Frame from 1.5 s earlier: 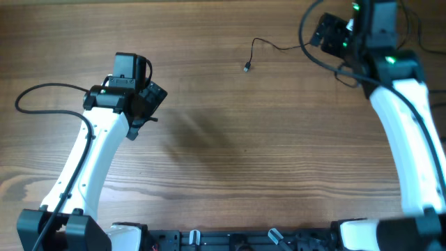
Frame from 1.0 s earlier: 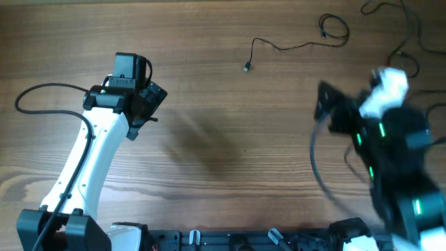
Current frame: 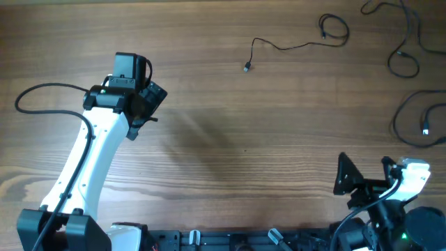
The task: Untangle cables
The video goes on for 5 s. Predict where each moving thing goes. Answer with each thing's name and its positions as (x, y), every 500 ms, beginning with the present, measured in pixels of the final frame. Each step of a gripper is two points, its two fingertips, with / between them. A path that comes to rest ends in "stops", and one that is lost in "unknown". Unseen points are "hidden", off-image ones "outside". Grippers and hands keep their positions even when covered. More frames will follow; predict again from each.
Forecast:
robot's left gripper: (134, 125)/(156, 96) (134, 125)/(156, 96) (134, 125)/(156, 96) (134, 125)/(156, 96) (134, 125)/(156, 96) (134, 125)/(156, 96) (130, 120)/(152, 91) (114, 162)/(132, 135) (110, 142)/(125, 127) (126, 134)/(159, 133) (125, 133)/(161, 134)
robot's right gripper: (342, 153)/(383, 157) (361, 125)/(397, 137) (350, 122)/(385, 132) (338, 126)/(378, 129) stops

